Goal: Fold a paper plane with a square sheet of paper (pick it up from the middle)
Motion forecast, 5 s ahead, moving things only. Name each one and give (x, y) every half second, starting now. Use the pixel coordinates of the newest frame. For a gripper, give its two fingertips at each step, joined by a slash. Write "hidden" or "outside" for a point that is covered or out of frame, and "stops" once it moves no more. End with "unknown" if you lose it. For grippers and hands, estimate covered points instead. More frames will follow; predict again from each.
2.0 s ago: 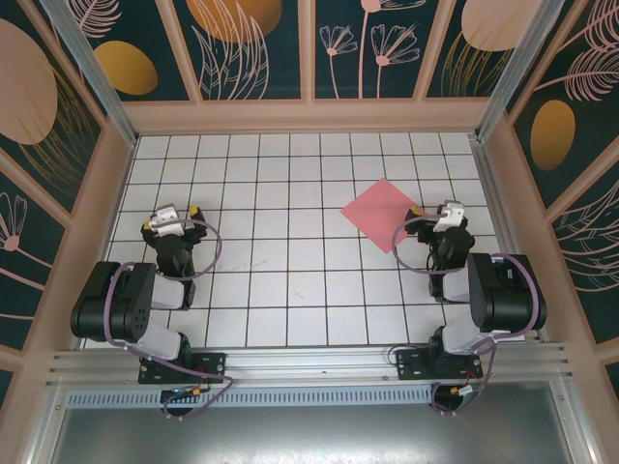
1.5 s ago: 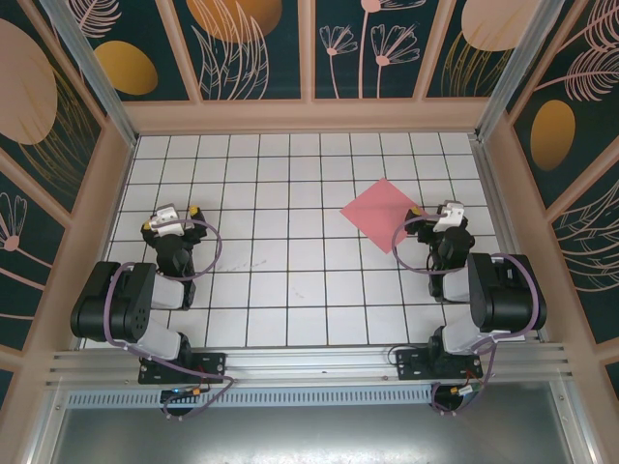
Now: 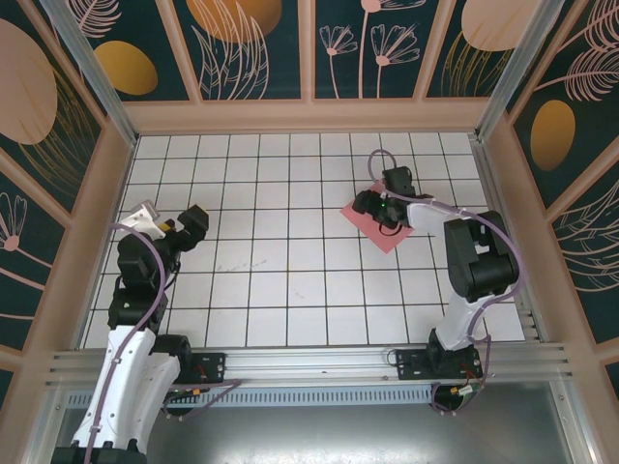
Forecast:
pink square paper sheet: (385, 215) (360, 228) (337, 235) (337, 235) (311, 259) stops
robot's left gripper: (173, 221)/(198, 206) (199, 229)/(218, 217) (218, 246)/(232, 234) (233, 249)/(247, 238) (235, 250)/(252, 238) (236, 251)/(254, 240) (233, 252)/(252, 242) (240, 250)/(258, 241) (242, 253)/(261, 243) stops
robot's right gripper: (358, 205)/(378, 215) (337, 223)/(353, 238) (310, 202)/(328, 213) (346, 220)/(362, 229) (326, 245)/(338, 262) (292, 231)/(310, 237) (301, 230)/(317, 238) (302, 220)/(329, 227) (302, 249)/(331, 251) (300, 250)/(329, 248) (294, 252)/(326, 252)

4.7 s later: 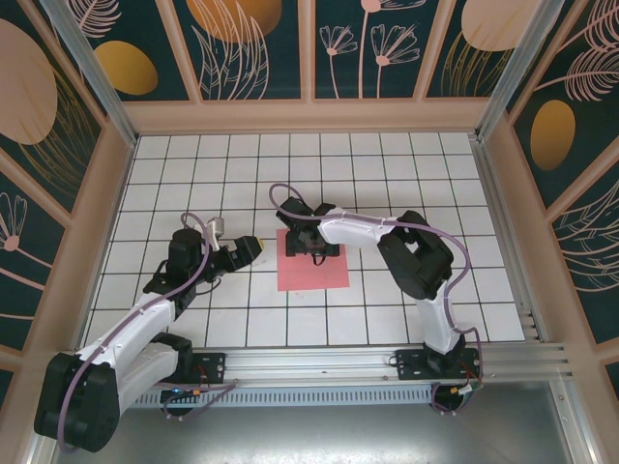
pink square paper sheet: (312, 259) (312, 258) (311, 258) (309, 253) (301, 234) (303, 246) (310, 251) (312, 252) (313, 252) (313, 249) (314, 246)
robot's left gripper: (242, 253)/(261, 244) (243, 253)/(262, 244) (243, 254)/(262, 244) (242, 254)/(261, 244) (242, 247)/(260, 237) (268, 259)/(285, 252) (274, 255)/(289, 248) (288, 259)/(300, 252) (298, 259)/(307, 254) (303, 255)/(304, 254) (303, 250)/(305, 249)
robot's right gripper: (298, 249)/(328, 249) (294, 254)/(326, 253) (296, 253)/(324, 253) (302, 246)/(314, 246) (299, 223)/(309, 229) (303, 237)/(317, 244) (310, 242)/(326, 249) (315, 245)/(332, 253) (317, 244)/(332, 254) (319, 241)/(334, 252) (323, 245)/(336, 254)

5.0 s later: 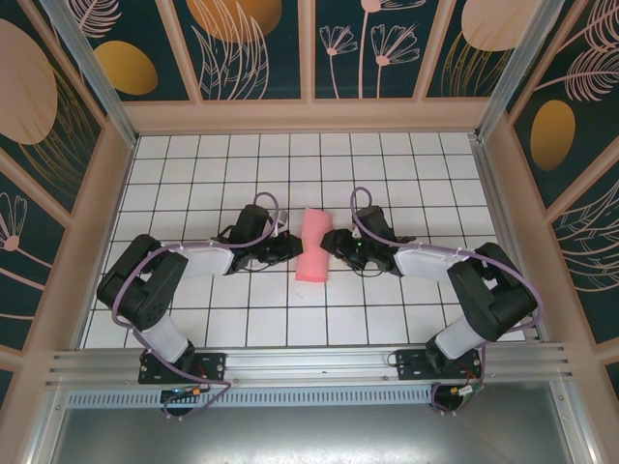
robot's left gripper: (303, 250)/(305, 249) (295, 252)/(305, 249) (273, 238)/(285, 233) (272, 240)/(284, 235) (272, 242)/(285, 237) (273, 242)/(285, 237) (274, 244)/(286, 240) (274, 245)/(286, 241) (278, 248)/(290, 243) (280, 248)/(291, 244) (297, 243)/(298, 243)

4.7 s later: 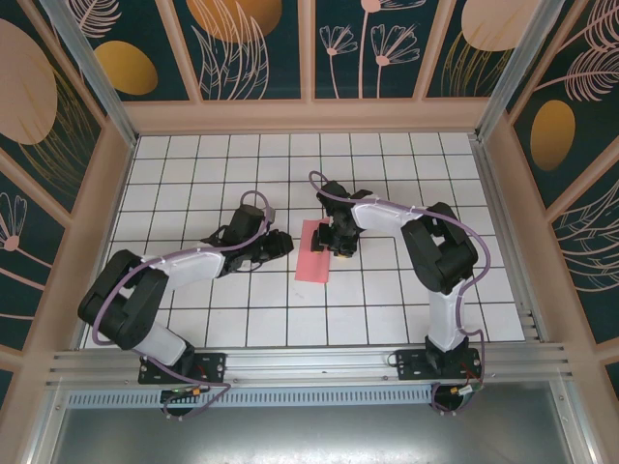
robot's left gripper: (287, 246)/(292, 245) (302, 244)/(302, 244) (304, 249)/(305, 249) stops
robot's right gripper: (319, 253)/(337, 256) (319, 253)/(338, 256) (320, 254)/(338, 257) (317, 249)/(337, 253) (324, 230)/(325, 231) (320, 246)/(320, 246) (327, 257)/(328, 257) (328, 258)/(329, 258) (326, 266)/(326, 267) (322, 266)/(323, 266) (323, 274)/(323, 274)

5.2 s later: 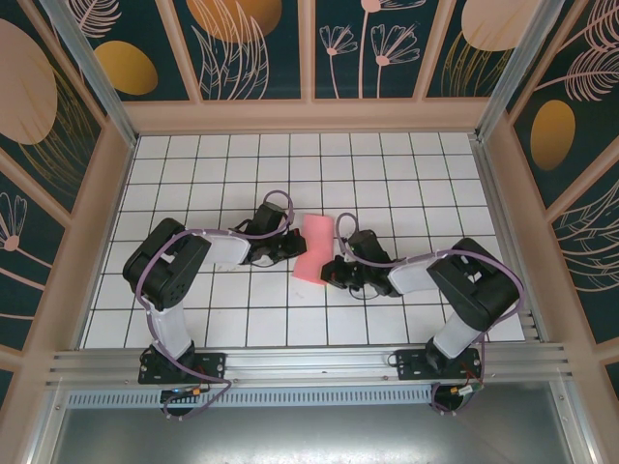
robot's right gripper: (320, 276)/(321, 276) (323, 278)/(323, 278) (323, 279)/(323, 279) (324, 280)/(325, 280) (324, 283)/(325, 283) (323, 244)/(324, 244) (325, 251)/(325, 251) (327, 231)/(327, 231) (330, 233)/(330, 234) (335, 228)/(335, 229) (332, 218)/(333, 218)

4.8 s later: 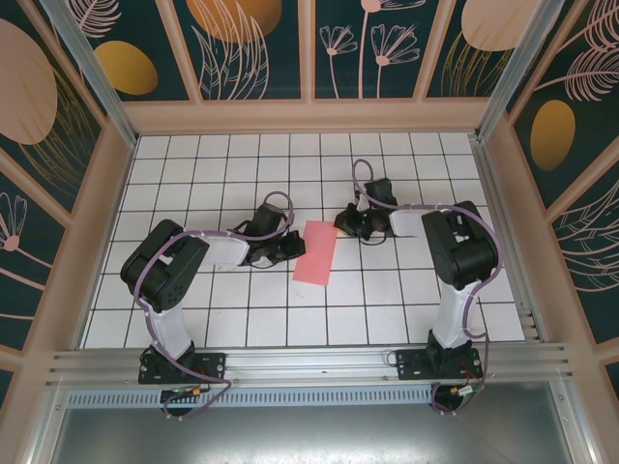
robot's left gripper: (304, 250)/(304, 250) (303, 251)/(303, 251) (303, 251)/(303, 251) (303, 251)/(303, 251) (303, 252)/(303, 251) (303, 252)/(303, 252) (302, 252)/(303, 252) (302, 252)/(303, 252) (301, 253)/(302, 253) (295, 259)/(295, 259) (279, 251)/(284, 249)
robot's right gripper: (334, 225)/(335, 226) (335, 223)/(335, 224) (336, 220)/(337, 220) (328, 218)/(329, 218) (333, 230)/(333, 231) (339, 222)/(340, 223) (325, 225)/(326, 226) (319, 273)/(320, 273) (324, 288)/(325, 289) (314, 272)/(315, 273) (320, 266)/(326, 268)

